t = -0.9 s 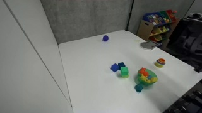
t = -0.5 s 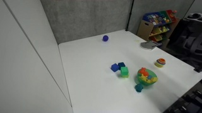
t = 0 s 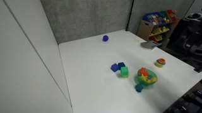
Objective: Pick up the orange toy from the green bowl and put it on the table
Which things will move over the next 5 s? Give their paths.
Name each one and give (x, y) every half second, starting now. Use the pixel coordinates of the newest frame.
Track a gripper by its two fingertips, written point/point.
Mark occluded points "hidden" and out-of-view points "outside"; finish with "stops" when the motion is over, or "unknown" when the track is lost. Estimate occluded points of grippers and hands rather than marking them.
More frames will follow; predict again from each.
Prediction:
orange toy: (144, 72) (144, 72) (144, 72) (144, 72) (144, 72) (144, 72) (144, 72) (143, 72) (143, 71) (142, 69) (141, 66)
gripper: (198, 47)/(187, 50) (177, 55)/(169, 59) (166, 60)/(158, 65) (158, 65)/(151, 69) (157, 67)/(150, 71) (152, 70)/(146, 75) (150, 71)/(145, 77) (148, 71)/(144, 77) (147, 72)/(145, 75) (145, 72)/(144, 73) (145, 64)/(143, 65)

